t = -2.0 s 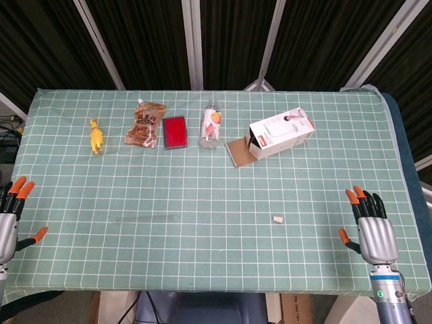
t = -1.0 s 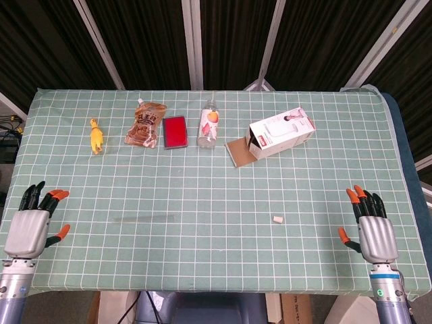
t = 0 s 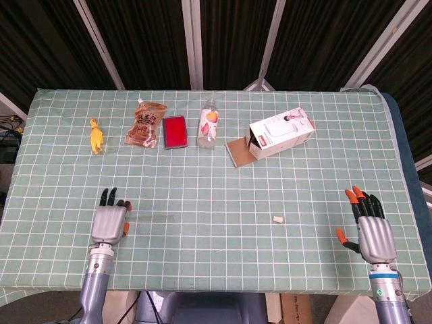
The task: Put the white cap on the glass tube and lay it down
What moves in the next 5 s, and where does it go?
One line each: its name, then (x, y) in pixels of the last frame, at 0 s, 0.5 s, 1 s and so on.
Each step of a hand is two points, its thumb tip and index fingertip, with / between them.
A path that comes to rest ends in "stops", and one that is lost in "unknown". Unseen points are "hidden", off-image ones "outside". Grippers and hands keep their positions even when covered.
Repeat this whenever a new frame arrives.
clear glass tube: (144, 219) (144, 219) (144, 218) (147, 212) (155, 194) (155, 180) (150, 175) (147, 173) (146, 172) (147, 173) (156, 175)
small white cap: (278, 219) (278, 219) (278, 219) (278, 219) (278, 219) (278, 219) (278, 219) (278, 220) (278, 220) (277, 219) (275, 207)
left robot hand: (128, 223)/(130, 209) (140, 224)/(142, 215) (140, 223)/(142, 215) (143, 217)/(145, 210) (150, 199)/(154, 191) (152, 185)/(156, 176) (149, 179)/(153, 170) (146, 178)/(150, 169) (145, 176)/(149, 167) (146, 177)/(150, 168) (155, 179)/(159, 171)
right robot hand: (337, 229)/(346, 190) (337, 228)/(346, 190) (336, 229)/(345, 190) (334, 229)/(342, 191) (325, 226)/(330, 193) (304, 225)/(305, 202) (287, 226)/(288, 210) (281, 226)/(282, 214) (279, 225)/(280, 217) (279, 223)/(279, 216) (276, 211)/(277, 203)

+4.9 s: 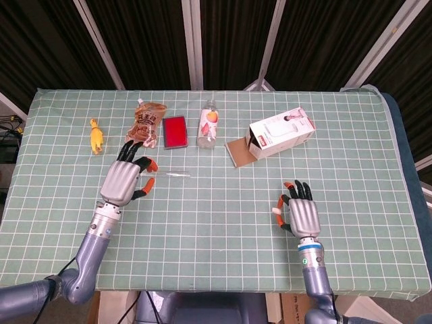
clear glass tube: (153, 174) (168, 178) (179, 181) (182, 182) (184, 182) (187, 183) (190, 184) (191, 184) stops
small white cap: (277, 211) (268, 188) (255, 173) (241, 176) (231, 176) (228, 175) stops
left robot hand: (153, 178)/(156, 170) (167, 183)/(170, 175) (178, 187)/(180, 178) (180, 188)/(181, 179) (183, 188)/(184, 180) (184, 189)/(186, 181) (186, 190)/(188, 182) (188, 190)/(189, 182) stops
right robot hand: (277, 215)/(279, 208) (270, 192)/(269, 184) (259, 178)/(256, 169) (245, 180)/(240, 172) (235, 180)/(230, 172) (232, 179)/(226, 170) stops

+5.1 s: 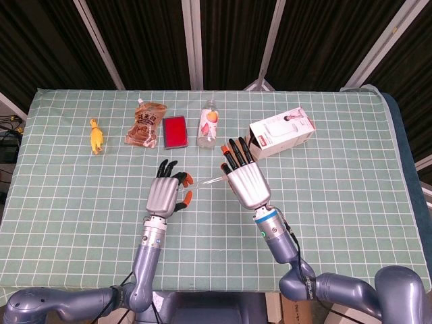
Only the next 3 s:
clear glass tube: (193, 186) (195, 186) (192, 185) (181, 186) (164, 195) (155, 201) (155, 202)
small white cap: (225, 178) (227, 179) (225, 179) (213, 185) (194, 199) (184, 208) (184, 209)
left robot hand: (190, 191)/(192, 183) (193, 192)/(194, 184) (192, 190)/(193, 182) (178, 191)/(180, 183) (160, 199)/(163, 192) (148, 203)/(154, 184) (122, 206)/(125, 170)
right robot hand: (229, 181)/(223, 171) (228, 182)/(223, 171) (232, 185)/(217, 156) (244, 182)/(232, 148) (249, 183)/(237, 149) (252, 186)/(241, 153) (293, 202)/(290, 166)

